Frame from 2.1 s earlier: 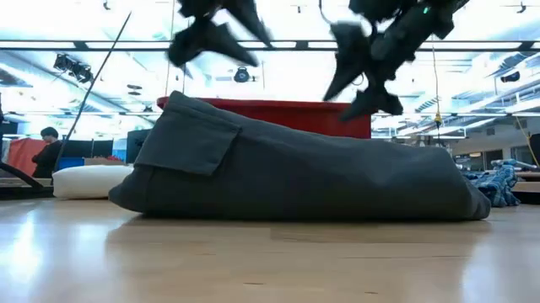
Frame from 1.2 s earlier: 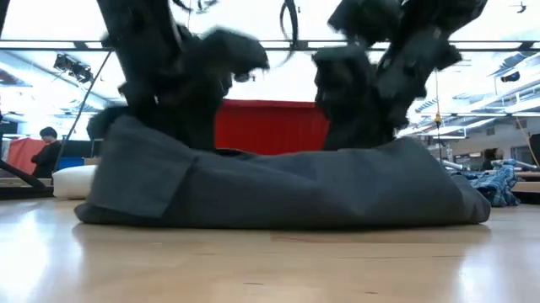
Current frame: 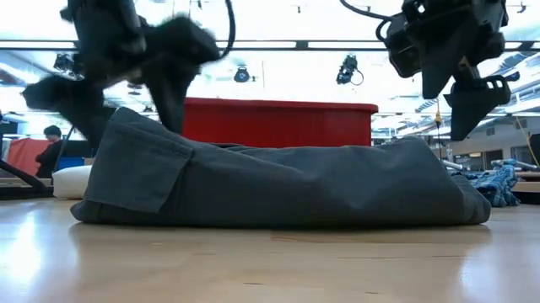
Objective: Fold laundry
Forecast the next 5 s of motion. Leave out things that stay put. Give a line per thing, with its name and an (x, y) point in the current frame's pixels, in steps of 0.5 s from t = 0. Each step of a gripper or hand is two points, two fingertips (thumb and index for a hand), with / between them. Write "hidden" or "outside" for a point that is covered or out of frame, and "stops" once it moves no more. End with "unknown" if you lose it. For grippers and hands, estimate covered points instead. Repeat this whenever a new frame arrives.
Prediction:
grey folded trousers: (275, 179) (298, 182) (329, 183) (359, 186) (373, 143) (387, 96) (420, 109) (424, 146) (408, 167) (414, 168) (415, 170)
red plastic bin: (267, 145) (267, 145) (267, 145) (267, 145) (267, 145) (267, 145) (267, 145) (265, 145) (256, 144) (252, 138) (255, 144)
robot's left gripper: (116, 170)/(174, 150) (130, 228)/(187, 200) (185, 213)/(218, 192) (243, 206)/(249, 201) (296, 136)/(298, 131) (327, 75)/(328, 72) (366, 91)/(367, 88) (353, 140)/(354, 139) (333, 140)/(341, 131) (332, 110)/(338, 100) (327, 122)/(333, 110)
robot's right gripper: (429, 99)/(457, 141) (401, 119)/(431, 169) (389, 159)/(418, 201) (388, 202)/(402, 218) (373, 145)/(375, 149) (406, 99)/(409, 101) (455, 104)/(458, 106) (467, 134)/(473, 135) (445, 113)/(467, 117) (403, 108)/(417, 112) (416, 180)/(422, 181)

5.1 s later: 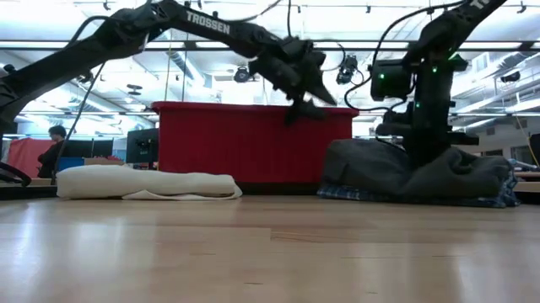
black garment: hidden hidden hidden hidden hidden hidden hidden hidden hidden (258, 114) (256, 91)
human hand: outside outside outside outside outside outside (154, 42)/(103, 80) (137, 69)/(100, 92) (131, 69)/(100, 84) outside outside
robot's left gripper: (330, 114)/(337, 101) (302, 75)/(310, 63) (246, 110)/(255, 104) (247, 130)/(254, 126) (233, 151)/(240, 147) (218, 154)/(226, 148) (251, 149)/(260, 146) (246, 174)/(256, 173) (254, 137)/(255, 138) (259, 33)/(259, 34) outside
robot's right gripper: (419, 184)/(425, 184) (372, 108)/(380, 115) (327, 63)/(336, 80) (311, 63)/(321, 73) (307, 110)/(316, 116) (313, 114)/(321, 120) (313, 90)/(320, 96) (316, 92)/(324, 97) (316, 91)/(324, 97) (316, 60)/(322, 66) (316, 15)/(323, 26)

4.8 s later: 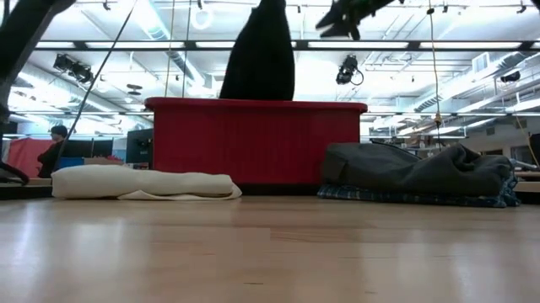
black garment: (258, 88) (253, 94) (247, 99) (248, 99) (249, 99) (248, 98) (266, 95) (277, 83) (287, 69) (290, 54) (296, 44)
robot's left gripper: outside (238, 24)/(239, 24) (235, 22)/(235, 22) (241, 18)/(241, 18) (244, 18)/(245, 18) (220, 33)/(221, 33) (218, 66)/(226, 64) (243, 53)/(249, 50) outside outside outside
robot's right gripper: (316, 26)/(320, 35) (314, 14)/(320, 27) (273, 25)/(282, 33) (237, 69)/(253, 64) (244, 81)/(263, 72) (279, 53)/(279, 52) (305, 28)/(305, 28) (314, 5)/(314, 5) outside outside outside

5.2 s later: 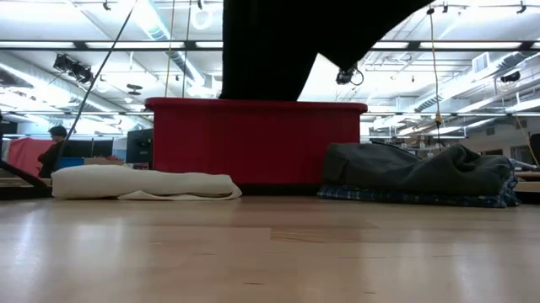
black garment: (300, 40) (316, 37) (333, 77) (331, 146) (314, 161) (329, 173) (344, 187) (359, 202) stops
robot's left gripper: outside outside outside outside outside (208, 57)/(209, 58) (204, 127)/(205, 128) (197, 122)/(207, 127) (229, 93)/(227, 86) outside (263, 91)/(222, 36)
robot's right gripper: outside outside outside outside outside (315, 60)/(315, 60) (315, 113)/(318, 115) (329, 95)/(340, 107) (355, 60)/(354, 83) outside outside/(538, 18)

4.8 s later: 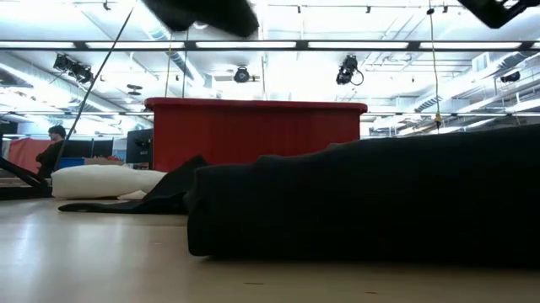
black garment: (359, 202) (359, 202) (345, 160) (326, 127) (289, 133) (272, 159) (237, 181) (227, 188) (247, 191) (284, 195) (295, 196)
robot's left gripper: (257, 34)/outside (269, 94)/(256, 57) (280, 207)/(277, 242) outside outside (216, 88)/(218, 87) (219, 134)/(222, 134) (195, 166)/(207, 172) (192, 135)/(213, 139) (170, 108)/(199, 102) (177, 45)/(200, 28)
robot's right gripper: outside outside/(492, 77) outside/(492, 209) outside outside (324, 69)/(323, 70) (289, 131)/(289, 132) (311, 158)/(323, 165) (345, 198)/(349, 203) (439, 180)/(430, 195) outside/(377, 19)

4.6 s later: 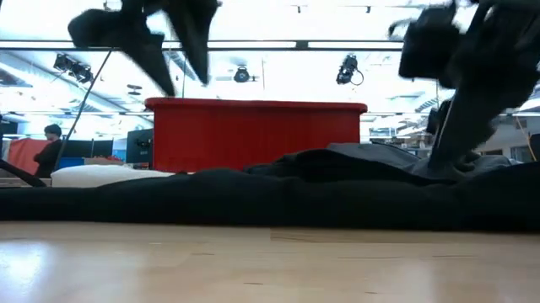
black garment: (295, 196) (295, 196) (295, 196) (295, 196) (295, 196) (295, 196) (295, 196) (294, 194) (294, 194) (314, 184) (334, 174)
robot's left gripper: (175, 95)/(205, 82) (196, 37)/(212, 20) (202, 58)/(194, 54) (218, 62)/(210, 51) (170, 124)/(171, 117) (165, 178)/(170, 173) (167, 196)/(169, 194) (188, 162)/(189, 161) (150, 173)/(149, 173) (137, 174)/(137, 173) (163, 146)/(163, 145)
robot's right gripper: (440, 150)/(430, 170) outside (212, 44)/(234, 77) (128, 63)/(163, 93) (123, 78)/(160, 110) (146, 107)/(180, 134) (145, 107)/(178, 136) (130, 58)/(168, 97) (71, 116)/(115, 127) (30, 215)/(84, 198) (67, 134)/(70, 135)

